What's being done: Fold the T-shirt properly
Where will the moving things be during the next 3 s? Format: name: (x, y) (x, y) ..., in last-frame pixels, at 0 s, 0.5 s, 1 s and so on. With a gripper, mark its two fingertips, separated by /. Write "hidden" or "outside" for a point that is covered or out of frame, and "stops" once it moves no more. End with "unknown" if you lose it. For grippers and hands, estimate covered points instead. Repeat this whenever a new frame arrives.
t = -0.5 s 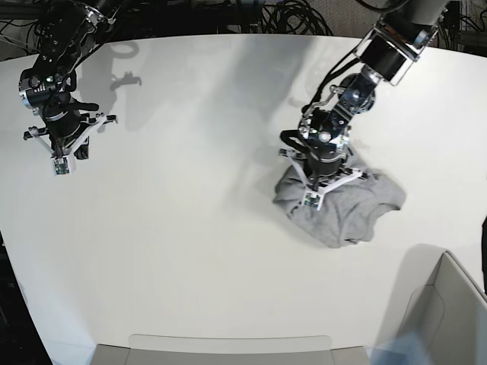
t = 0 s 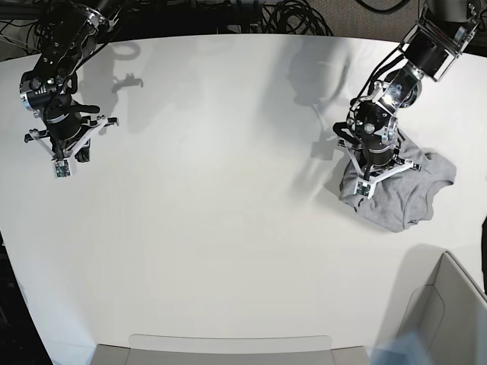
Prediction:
grey printed T-shirt: (396, 178) (397, 172) (399, 167) stops
robot's left gripper: (379, 150)/(379, 150) (379, 201)/(379, 201) (409, 162)/(409, 162) (397, 62)/(397, 62) outside outside outside
robot's right gripper: (80, 158)/(80, 158) (90, 170)/(90, 170) (105, 136)/(105, 136) (120, 46)/(119, 46) outside outside (136, 17)/(136, 17)

